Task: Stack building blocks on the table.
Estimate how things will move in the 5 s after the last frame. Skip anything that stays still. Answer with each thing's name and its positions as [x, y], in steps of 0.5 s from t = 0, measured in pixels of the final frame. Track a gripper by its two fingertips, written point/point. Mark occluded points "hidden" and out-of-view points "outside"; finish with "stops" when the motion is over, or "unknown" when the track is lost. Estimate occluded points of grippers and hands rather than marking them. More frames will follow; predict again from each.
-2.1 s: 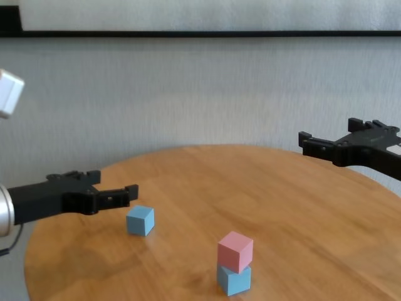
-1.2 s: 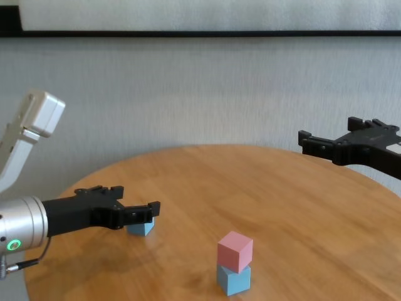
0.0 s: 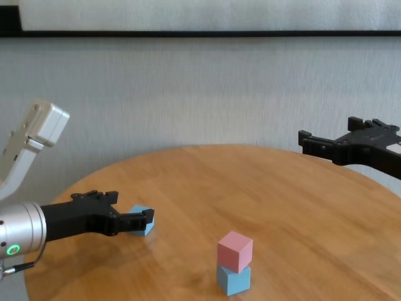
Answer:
blue cube: [140, 220] [140, 220] [140, 220] [140, 220] [140, 220] [140, 220] [140, 220] [140, 220] [140, 221] [135, 223] [131, 226]
robot's left gripper: [118, 192]/[151, 208] [120, 192]/[153, 208] [122, 195]/[154, 212] [126, 199]/[157, 216] [129, 202]/[160, 219] [129, 204]/[160, 222] [129, 204]/[160, 222] [130, 205]/[158, 221] [135, 207]/[153, 218] [137, 209]/[150, 216] [137, 209]/[149, 216]

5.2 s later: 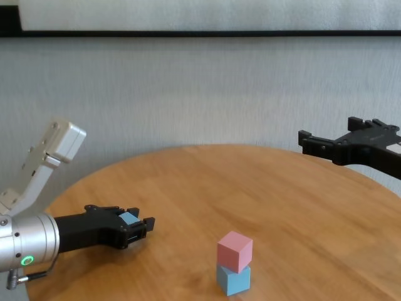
blue cube: [130, 227] [133, 214] [141, 195] [164, 175] [195, 181] [225, 205] [237, 218] [239, 223] [239, 226] [239, 228] [239, 225]
robot's left gripper: [137, 208]/[150, 215] [141, 197]/[153, 205] [154, 173]/[166, 182] [183, 154]/[193, 164] [227, 155]/[238, 166] [256, 180]/[267, 191] [259, 197]/[269, 209] [264, 202]/[274, 214] [266, 208]/[276, 219] [264, 209]/[273, 221] [264, 204]/[273, 216]

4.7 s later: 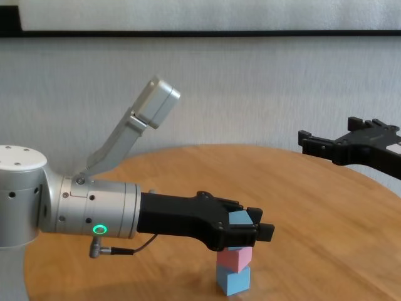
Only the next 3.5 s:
robot's left gripper: [264, 207]/[273, 219] [264, 203]/[273, 215] [262, 202]/[276, 220] [264, 188]/[285, 216] [260, 141]/[288, 166] [212, 91]/[245, 104] [193, 97]/[228, 108] [195, 113]/[230, 125]
robot's right gripper: [297, 134]/[342, 122] [297, 134]/[342, 122] [297, 134]/[342, 122] [297, 134]/[342, 122] [298, 133]/[342, 121] [303, 116]/[349, 104] [301, 102]/[349, 88] [298, 104]/[345, 90]

